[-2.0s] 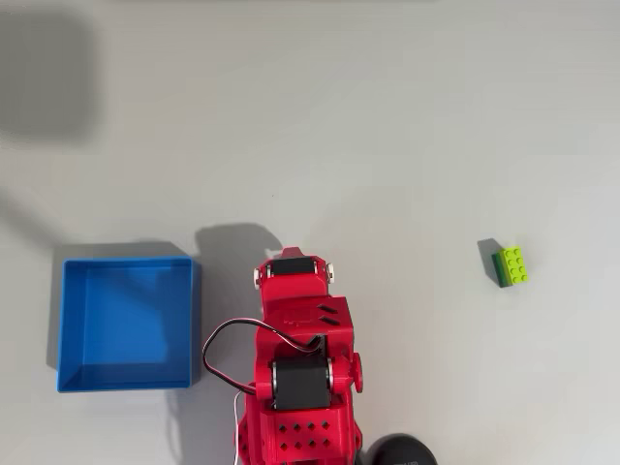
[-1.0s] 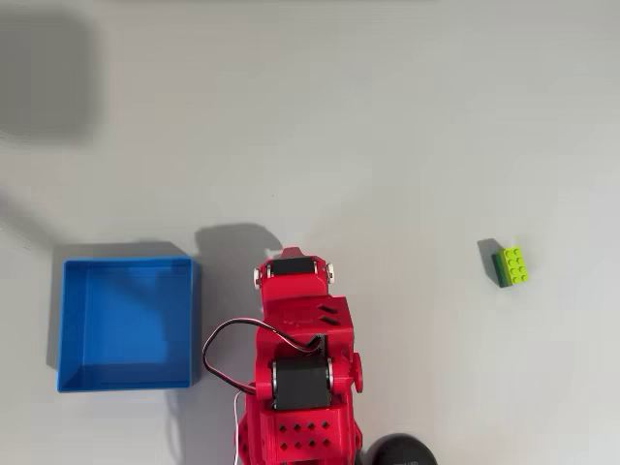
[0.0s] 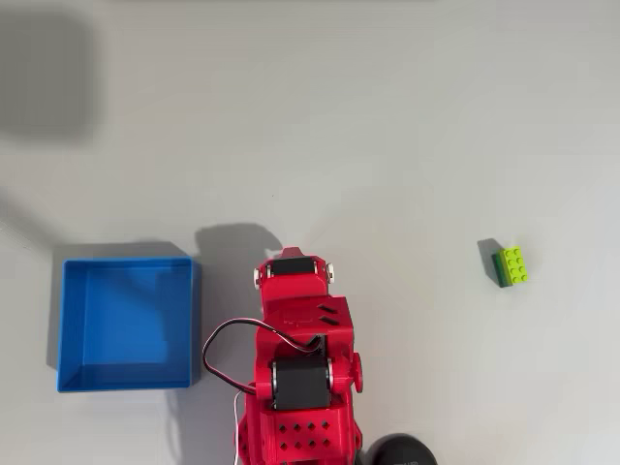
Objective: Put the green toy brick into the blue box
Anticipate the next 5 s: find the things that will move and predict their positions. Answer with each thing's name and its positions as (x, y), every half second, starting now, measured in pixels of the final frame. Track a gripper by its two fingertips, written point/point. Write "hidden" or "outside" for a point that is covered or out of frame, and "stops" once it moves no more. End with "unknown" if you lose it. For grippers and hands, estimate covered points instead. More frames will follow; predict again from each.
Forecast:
red robot gripper: (291, 249)/(292, 264) (289, 249)/(290, 264) (287, 249)/(289, 264) (286, 249)/(288, 264) (288, 237)/(290, 254) (321, 231)/(320, 248) (401, 243)/(393, 259) (483, 263)/(464, 281) (514, 264)/(484, 285) (527, 260)/(492, 282) (522, 261)/(495, 279)

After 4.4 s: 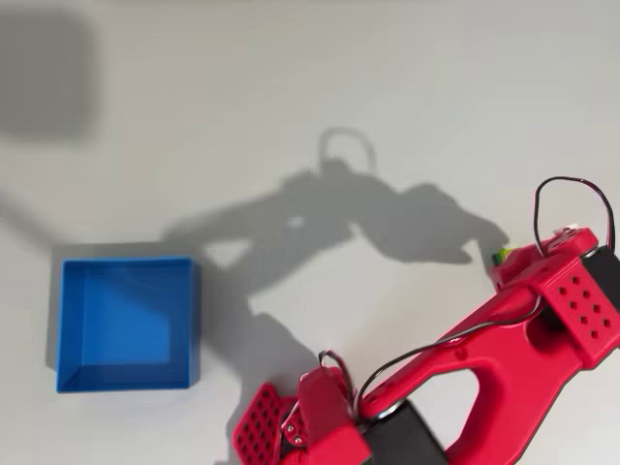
green toy brick: (510, 266) hidden hidden hidden hidden hidden hidden (118, 272) (115, 294) (125, 309) hidden
red robot gripper: (528, 260)/(491, 283) (523, 260)/(494, 280) (518, 261)/(498, 276) (514, 255)/(496, 268) (476, 225)/(461, 240) (380, 167)/(374, 188) (186, 188)/(195, 207) (108, 267)/(126, 281) (107, 290)/(124, 302) (106, 282)/(138, 305) (143, 240)/(165, 266)

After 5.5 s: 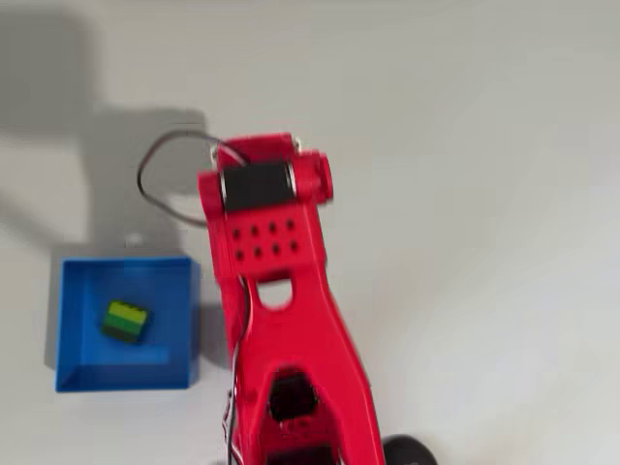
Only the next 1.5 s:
red robot gripper: (260, 197)/(264, 225) (277, 244)/(280, 262) (281, 240)/(283, 257) (281, 240)/(283, 257)

